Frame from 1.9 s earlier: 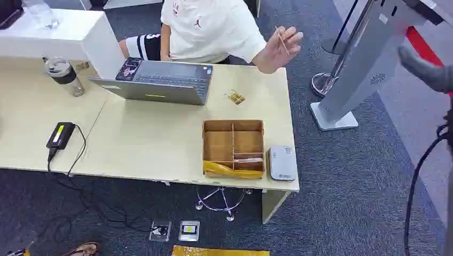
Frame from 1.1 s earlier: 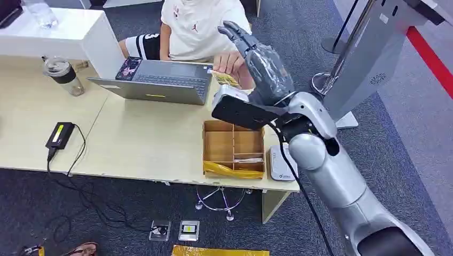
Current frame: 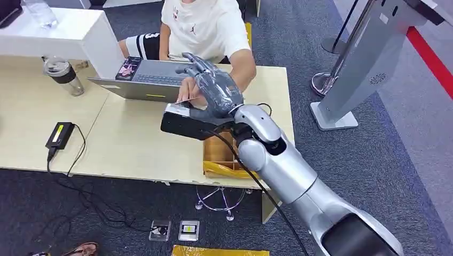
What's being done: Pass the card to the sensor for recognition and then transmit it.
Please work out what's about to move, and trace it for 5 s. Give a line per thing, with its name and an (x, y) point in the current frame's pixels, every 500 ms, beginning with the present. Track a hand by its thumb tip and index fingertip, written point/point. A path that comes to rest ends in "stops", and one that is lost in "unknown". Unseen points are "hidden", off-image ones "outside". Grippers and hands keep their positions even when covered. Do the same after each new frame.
gold card: (188, 101) (191, 104) (217, 94) (285, 89) (305, 124) (305, 136) (304, 139) (303, 143) (296, 149) (293, 151) (292, 151)
robot hand: (178, 107)/(176, 71) (189, 110)/(186, 93) (218, 98)/(211, 87) (292, 90)/(290, 81) (311, 124)/(311, 117) (311, 136)/(312, 129) (310, 139)/(311, 133) (309, 143)/(310, 136) (300, 149)/(302, 142) (297, 151)/(298, 144) (295, 151)/(297, 144)
human hand on the right: (191, 99)/(179, 100) (195, 103)/(188, 106) (198, 47)/(194, 45) (193, 49)/(189, 52) (197, 53)/(193, 58) stops

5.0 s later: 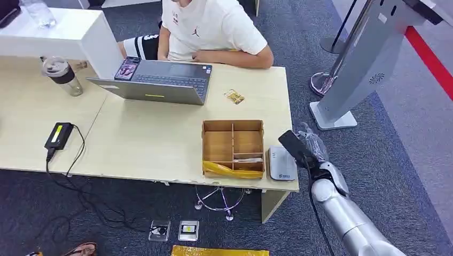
gold card: (292, 151) (294, 153) (301, 150) (332, 116) (317, 59) (286, 52) (255, 59) (224, 41) (198, 39) (194, 44) (194, 45)
robot hand: (295, 151)/(297, 144) (297, 153)/(299, 146) (306, 150)/(308, 143) (340, 118)/(342, 111) (327, 59)/(324, 50) (296, 53)/(293, 40) (262, 61)/(262, 44) (242, 73)/(246, 34) (243, 63)/(253, 13) (227, 80)/(236, 24) (205, 144)/(200, 83)
human hand on the right: (197, 52)/(193, 57) (197, 52)/(193, 57) (197, 52)/(193, 57) (195, 42)/(190, 46) (256, 50)/(234, 67) (264, 53)/(243, 70) (253, 54)/(240, 67) (225, 40)/(219, 47) (197, 39)/(189, 41) (194, 45)/(186, 47) (194, 47)/(186, 50)

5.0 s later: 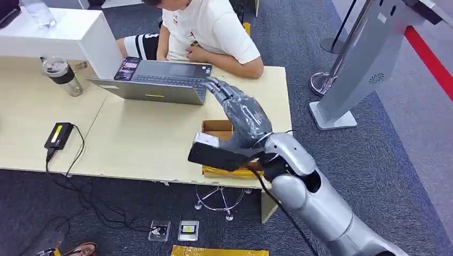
robot hand: (205, 144)/(200, 83) (210, 163)/(205, 110) (212, 168)/(221, 119) (210, 173)/(218, 126) (208, 178)/(216, 134) (215, 179)/(220, 136) (226, 177)/(228, 136) (232, 168)/(231, 139) (234, 163)/(235, 144) (238, 165)/(238, 144) (241, 167)/(241, 144)

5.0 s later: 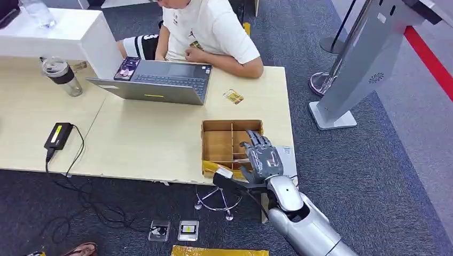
gold card: (194, 45) (194, 45) (188, 37) (182, 30) (180, 30) (183, 35) (185, 40) (184, 44) (182, 46) (178, 47) (175, 48)
gold card: (248, 160) (248, 160) (248, 158) (242, 116) (238, 103) (235, 109) (232, 116) (238, 123) (251, 131) (250, 147) (247, 158)
robot hand: (241, 167)/(241, 144) (248, 163)/(247, 154) (248, 161)/(247, 153) (244, 118)/(242, 112) (254, 94)/(255, 80) (273, 83)/(280, 55) (292, 72)/(304, 30) (330, 121)/(344, 78) (379, 211)/(392, 174) outside outside
human hand on the right: (193, 47)/(185, 51) (193, 47)/(186, 50) (183, 41)/(174, 45) (177, 38)/(169, 46) (187, 52)/(180, 62) (207, 78)/(203, 86) (227, 103)/(225, 111) (243, 117)/(240, 124) (256, 124)/(252, 128) (245, 141)/(240, 154) (230, 133)/(227, 151)
human hand on the left: outside outside (183, 37)/(178, 42) (177, 29)/(177, 35) (176, 28)/(177, 34) (178, 32)/(179, 38) (180, 36)/(181, 42) (180, 38)/(180, 44) (177, 39)/(177, 46) (174, 40)/(174, 47) (172, 40)/(171, 47)

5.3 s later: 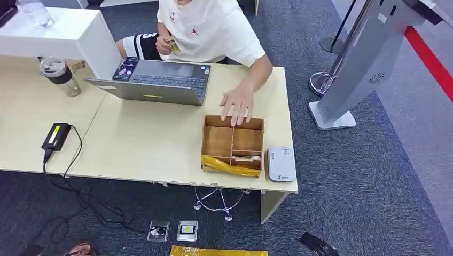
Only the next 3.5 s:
gold card: (173, 47) (175, 43) (178, 40) (180, 43) (184, 51) stops
human hand on the right: (222, 104)/(223, 119) (205, 77)/(203, 88) (189, 50)/(182, 57) (184, 43)/(177, 48) (187, 50)/(182, 54) stops
human hand on the left: (171, 40)/(171, 47) (173, 38)/(172, 44) (175, 35)/(174, 42) (169, 42)/(166, 47) (158, 53)/(150, 56) (153, 58)/(144, 60) stops

